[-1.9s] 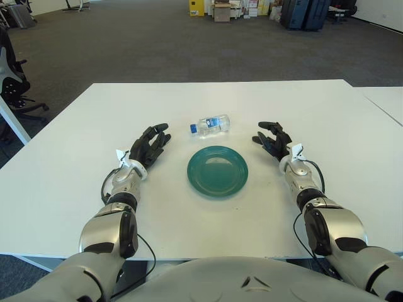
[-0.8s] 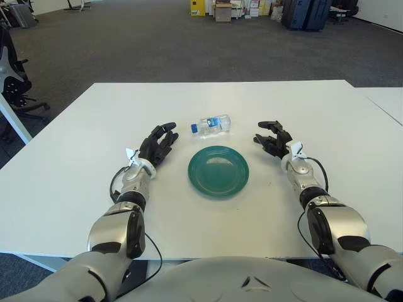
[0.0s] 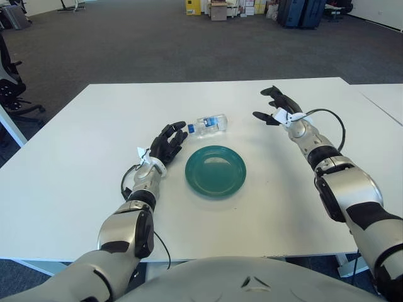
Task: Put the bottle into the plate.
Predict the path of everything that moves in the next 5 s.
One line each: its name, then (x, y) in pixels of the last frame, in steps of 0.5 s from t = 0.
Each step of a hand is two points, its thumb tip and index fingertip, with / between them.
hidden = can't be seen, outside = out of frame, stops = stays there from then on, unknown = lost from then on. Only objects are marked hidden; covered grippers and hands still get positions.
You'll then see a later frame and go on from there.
left robot hand: (181, 130)/(186, 123) (181, 130)/(186, 123) (183, 130)/(188, 123) (183, 131)/(188, 123) (181, 131)/(186, 123) (178, 133)/(183, 123) (176, 134)/(181, 125) (174, 136)/(179, 126) (172, 138)/(178, 128) (170, 137)/(176, 127) (169, 136)/(175, 126)
right robot hand: (253, 113)/(261, 93) (237, 98)/(241, 67) (223, 108)/(224, 77) (214, 117)/(213, 87) (206, 127)/(206, 96) (206, 141)/(207, 113) (207, 145)/(208, 118) (207, 144)/(208, 119) (207, 144)/(208, 120) (217, 137)/(216, 116) (227, 130)/(224, 113)

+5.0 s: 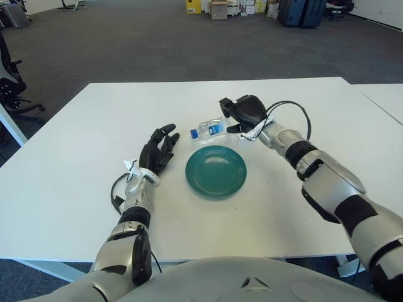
clear plastic bottle with blue cap: (211, 129) (211, 129) (211, 129) (211, 129) (213, 129) (213, 129) (213, 129) (214, 129) (216, 131) (219, 137) (220, 141)
green round plate: (216, 171) (216, 171) (216, 171) (216, 171) (217, 171) (217, 171) (217, 171) (217, 171) (218, 170) (224, 167) (227, 165)
left robot hand: (169, 136)/(175, 126) (170, 135)/(175, 125) (170, 135)/(175, 125) (170, 135)/(175, 124) (171, 134)/(177, 124) (172, 134)/(179, 124) (173, 135)/(180, 125) (176, 136)/(178, 129) (186, 137)/(176, 134) (186, 137)/(173, 134) (185, 136)/(170, 133)
right robot hand: (227, 130)/(224, 113) (228, 123)/(225, 107) (227, 122)/(224, 104) (222, 129)/(216, 102) (214, 135)/(207, 104) (213, 139)/(208, 108) (212, 144)/(208, 115) (212, 149)/(210, 117) (215, 149)/(212, 118) (221, 150)/(215, 124) (225, 151)/(216, 128)

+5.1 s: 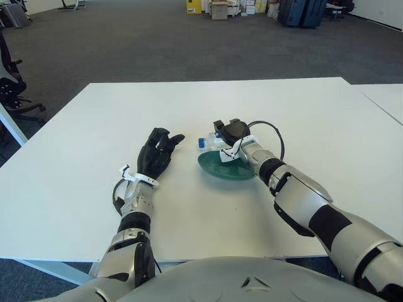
clear plastic bottle with blue cap: (220, 142) (220, 142) (225, 140) (226, 133) (228, 126) (229, 119) (228, 117) (229, 116) (232, 118) (234, 138) (238, 153)
green round plate: (227, 165) (228, 167) (231, 166) (231, 169) (231, 172) stops
right robot hand: (225, 152)/(216, 128) (225, 152)/(216, 128) (229, 149)/(221, 127) (229, 143)/(223, 121) (229, 137)/(225, 115) (229, 130)/(227, 109) (227, 129)/(225, 108) (229, 128)/(225, 106) (234, 130)/(227, 107) (237, 150)/(226, 127) (244, 164)/(232, 142)

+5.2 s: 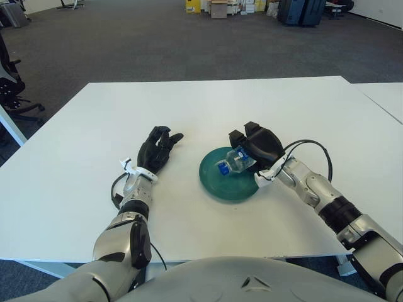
clear plastic bottle with blue cap: (240, 159) (240, 168) (241, 169) (235, 170) (231, 168) (226, 165) (217, 162) stops
right robot hand: (247, 169)/(234, 148) (247, 177)/(231, 157) (246, 179)/(231, 158) (240, 181)/(225, 159) (236, 180)/(221, 157) (232, 179)/(216, 153) (231, 177)/(209, 140) (240, 159)/(223, 116) (263, 125)/(264, 90) (272, 122)/(279, 103) (269, 129)/(276, 117)

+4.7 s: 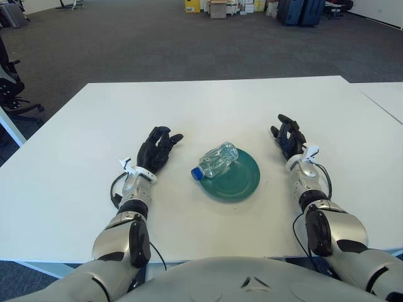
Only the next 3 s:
left robot hand: (183, 135)/(170, 131) (181, 135)/(169, 131) (181, 135)/(169, 131) (181, 134)/(170, 131) (177, 136)/(176, 125) (173, 137)/(171, 124) (173, 137)/(170, 124)
right robot hand: (271, 127)/(278, 115) (268, 130)/(275, 118) (267, 131)/(272, 120) (265, 132)/(271, 121) (264, 133)/(270, 121) stops

